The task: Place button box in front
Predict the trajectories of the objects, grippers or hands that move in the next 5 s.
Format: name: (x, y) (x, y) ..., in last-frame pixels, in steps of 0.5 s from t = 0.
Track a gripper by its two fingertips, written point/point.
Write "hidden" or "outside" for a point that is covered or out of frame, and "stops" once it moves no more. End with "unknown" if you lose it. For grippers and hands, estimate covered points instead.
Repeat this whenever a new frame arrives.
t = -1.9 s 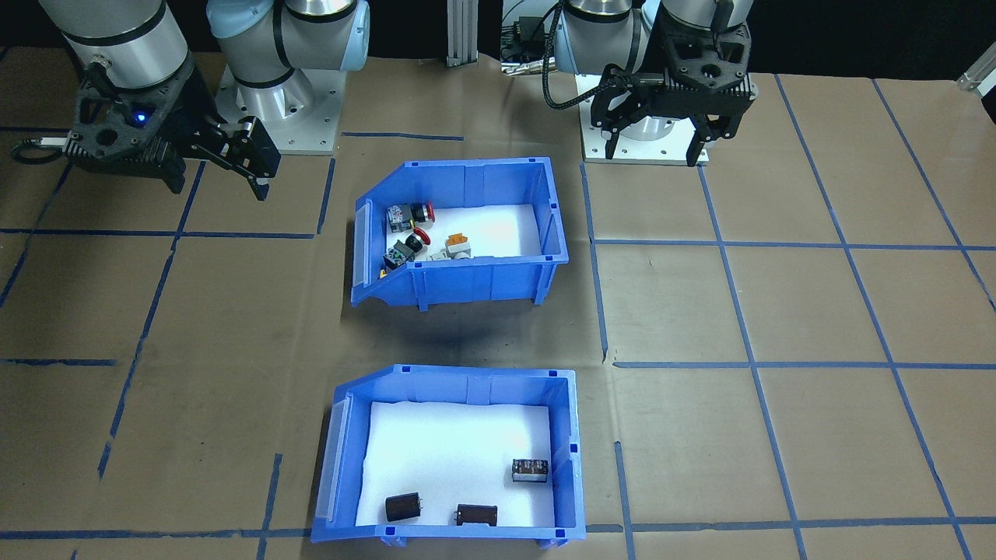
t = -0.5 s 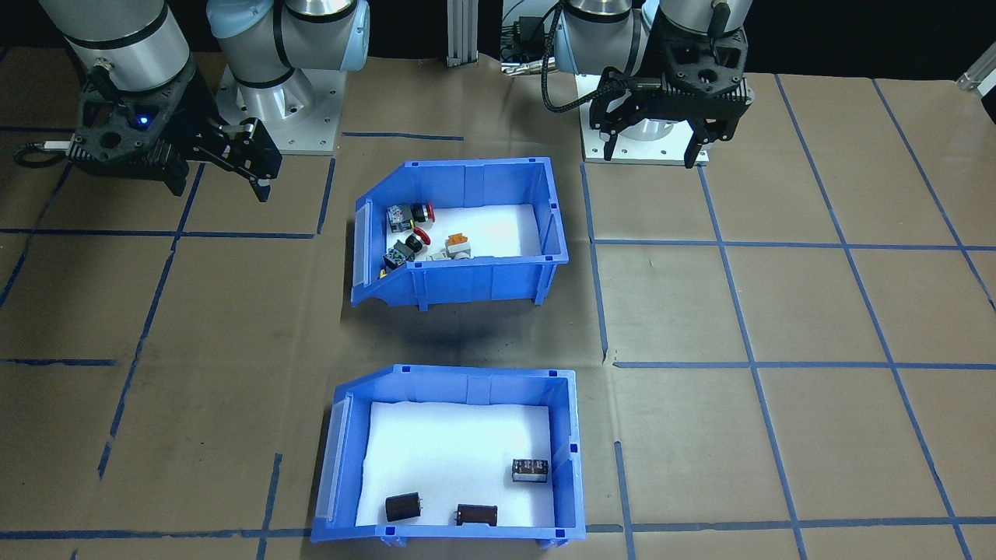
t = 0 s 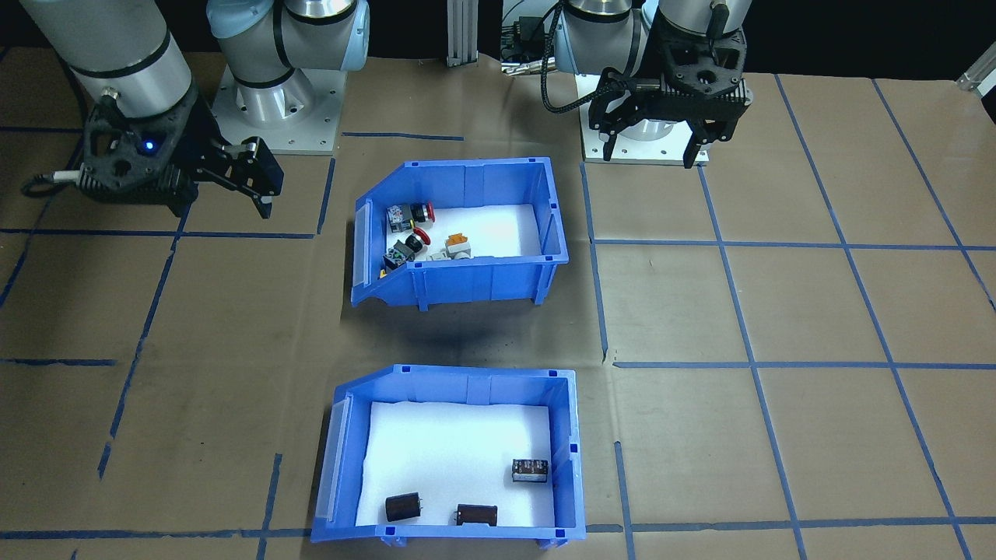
blue bin with push buttons: (461, 232) (461, 232) (461, 232) (461, 232) (461, 232) (461, 232) (461, 232) (466, 234) (494, 245) (505, 282) (501, 340)
blue bin with black capacitors: (451, 454) (451, 454) (451, 454) (451, 454) (451, 454) (451, 454) (451, 454) (449, 455) (437, 458) (366, 459) (248, 459)
left gripper: (180, 215)/(266, 218) (246, 292)/(307, 297) (312, 369)/(347, 376) (370, 425)/(386, 433) (411, 429)/(423, 429) (451, 432)/(459, 426) (482, 432)/(486, 422) (482, 423)/(485, 416) (469, 417)/(473, 409) (389, 410)/(393, 402) (253, 402)/(258, 394)
right gripper: (605, 160)/(688, 168) (588, 158)/(645, 162) (571, 156)/(601, 155) (553, 157)/(563, 153) (530, 169)/(537, 162) (508, 180)/(512, 171) (488, 186)/(489, 176) (478, 179)/(479, 172) (495, 181)/(498, 174) (500, 214)/(503, 208) (494, 273)/(499, 266)

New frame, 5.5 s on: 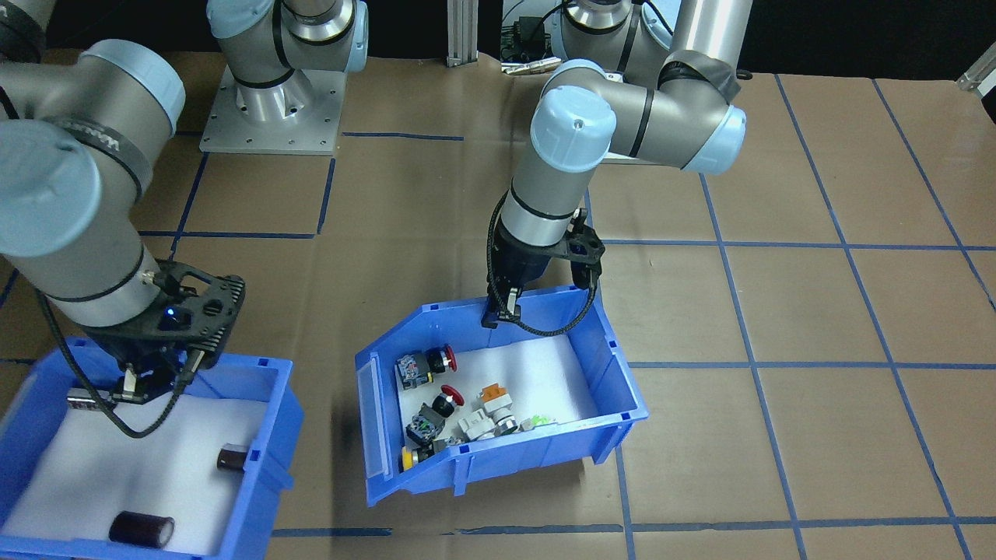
blue bin with push buttons: (498, 392) (461, 424) (438, 443) (441, 439) stops
blue bin with black capacitors: (140, 459) (126, 389) (119, 340) (125, 331) (130, 321) (146, 303) (167, 280) (212, 263) (284, 253) (356, 242) (392, 245)
left gripper: (129, 395)/(135, 387) (101, 327)/(107, 320) (86, 280)/(92, 274) (96, 273)/(102, 267) (105, 266)/(112, 259) (124, 248)/(131, 243) (149, 226)/(155, 220) (201, 209)/(207, 205) (287, 202)/(291, 196) (373, 194)/(375, 187) (411, 198)/(413, 191)
right gripper: (489, 327)/(495, 319) (467, 360)/(471, 352) (453, 378)/(457, 370) (453, 371)/(459, 362) (453, 364)/(461, 353) (486, 307)/(516, 297) (537, 222)/(600, 215) (578, 170)/(659, 167) (607, 157)/(688, 160) (636, 144)/(717, 154) (644, 140)/(725, 152)

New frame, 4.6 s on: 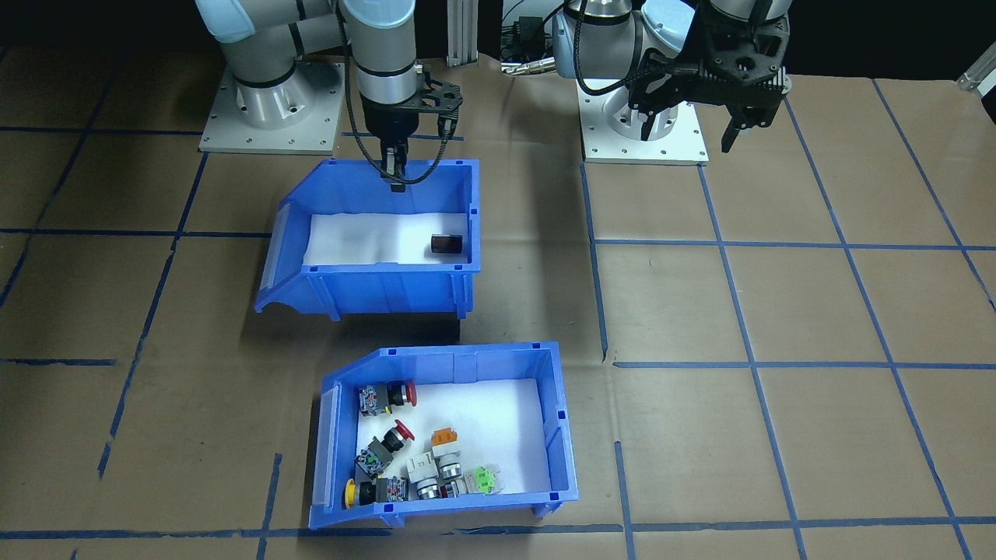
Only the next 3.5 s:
blue bin with black capacitors: (375, 240) (398, 247) (404, 248) stops
left gripper: (397, 191)/(398, 185) (417, 200)/(418, 194) (423, 205)/(424, 198) (427, 210)/(428, 203) (374, 206)/(395, 196) (300, 199)/(347, 185) (226, 192)/(299, 174) (189, 187)/(269, 187)

